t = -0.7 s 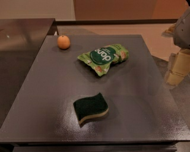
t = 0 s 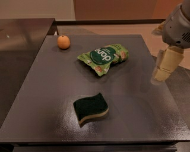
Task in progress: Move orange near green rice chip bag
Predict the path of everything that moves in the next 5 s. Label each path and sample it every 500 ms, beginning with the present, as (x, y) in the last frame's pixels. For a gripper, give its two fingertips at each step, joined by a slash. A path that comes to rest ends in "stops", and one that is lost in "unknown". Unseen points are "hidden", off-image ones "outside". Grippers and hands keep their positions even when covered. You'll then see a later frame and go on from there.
robot gripper: (155, 83)/(153, 33) (132, 74)/(132, 28) (113, 64)/(115, 23) (99, 57)/(102, 20) (90, 55)/(94, 20) (80, 53)/(86, 20) (72, 51)/(80, 21) (67, 50)/(76, 23) (63, 50)/(74, 24) (60, 49)/(71, 26) (56, 49)/(68, 29)

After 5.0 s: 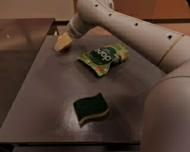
orange: (64, 42) (64, 42) (64, 42) (64, 42) (63, 42) (65, 39) (72, 35) (81, 34) (85, 40) (88, 45) (89, 46)
robot gripper: (56, 49)/(68, 29) (55, 51)/(66, 30) (56, 51)/(65, 34) (58, 50)/(64, 38) (59, 48)/(64, 40) (62, 45)/(66, 36) (69, 42)/(73, 33) (78, 42)/(81, 32) (83, 47)/(85, 37) (86, 52)/(88, 42) (87, 53)/(89, 44)

